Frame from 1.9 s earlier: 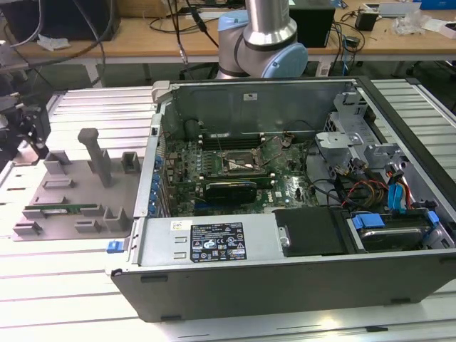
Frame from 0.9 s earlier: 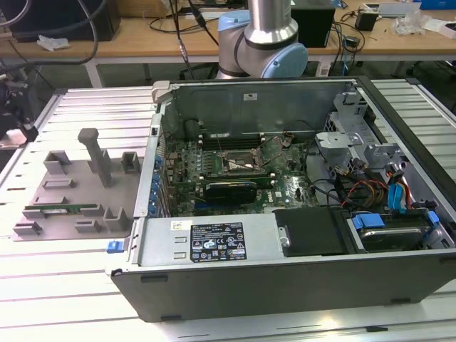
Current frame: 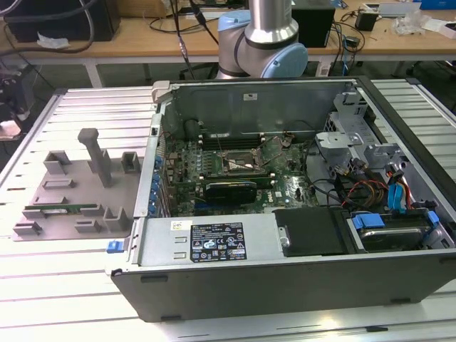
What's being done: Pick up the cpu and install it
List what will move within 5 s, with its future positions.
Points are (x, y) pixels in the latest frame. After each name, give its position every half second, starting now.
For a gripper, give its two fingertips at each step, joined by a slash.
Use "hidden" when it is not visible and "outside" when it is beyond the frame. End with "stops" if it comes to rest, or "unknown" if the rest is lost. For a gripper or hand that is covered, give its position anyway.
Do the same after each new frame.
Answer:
square silver CPU: (7, 130) (4, 124) (1, 117) hidden hidden hidden hidden hidden hidden hidden hidden
gripper: (26, 128)/outside (22, 123)/outside (17, 114)/outside (10, 103)/outside (4, 94)/outside outside outside outside outside (4, 73)/outside (16, 73)/outside

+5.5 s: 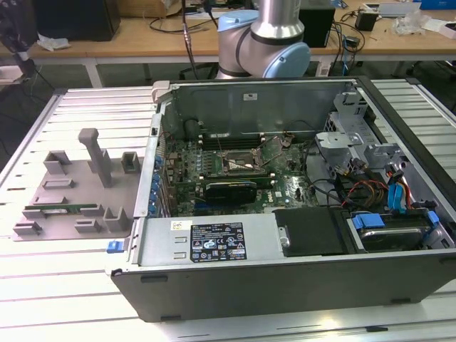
square silver CPU: (8, 74) (19, 74) (32, 74) (51, 73) (68, 73) (85, 72) (101, 72) (118, 71) (136, 70) (154, 70) (172, 69)
gripper: (26, 73)/outside (41, 73)/(9, 74) (57, 73)/(25, 74) (72, 72)/(40, 74) (89, 72)/(57, 73) (106, 72)/(74, 73) (121, 72)/(89, 73) (137, 72)/(106, 73) (153, 72)/(121, 73) (175, 71)/(144, 73) (192, 71)/(161, 72)

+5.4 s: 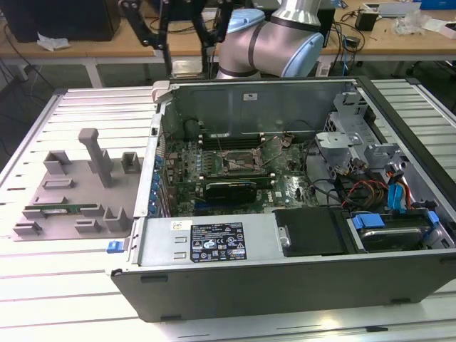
square silver CPU: (187, 68) (200, 68) (213, 68) (224, 70) (227, 76) (229, 82) (232, 88) (234, 94) (235, 101) (237, 107) (238, 114)
gripper: (203, 71)/(173, 72) (229, 71)/(198, 72) (241, 71)/(210, 72) (241, 73)/(211, 74) (245, 79)/(215, 80) (247, 86)/(218, 87) (249, 92)/(221, 93) (250, 99)/(222, 99) (250, 105)/(223, 105) (251, 110)/(224, 110) (252, 117)/(226, 117)

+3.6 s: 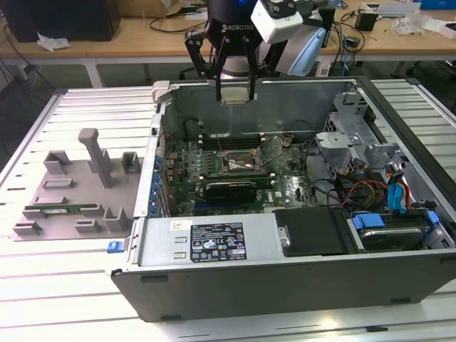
square silver CPU: (234, 95) (236, 102) (237, 109) (238, 115) (238, 119) (238, 125) (237, 129) (237, 135) (237, 139) stops
gripper: (250, 100)/(222, 100) (250, 106)/(223, 106) (251, 112)/(225, 112) (252, 118)/(226, 118) (252, 123)/(226, 123) (251, 129)/(226, 129) (251, 132)/(226, 133) (250, 137)/(226, 138) (250, 141)/(226, 142) stops

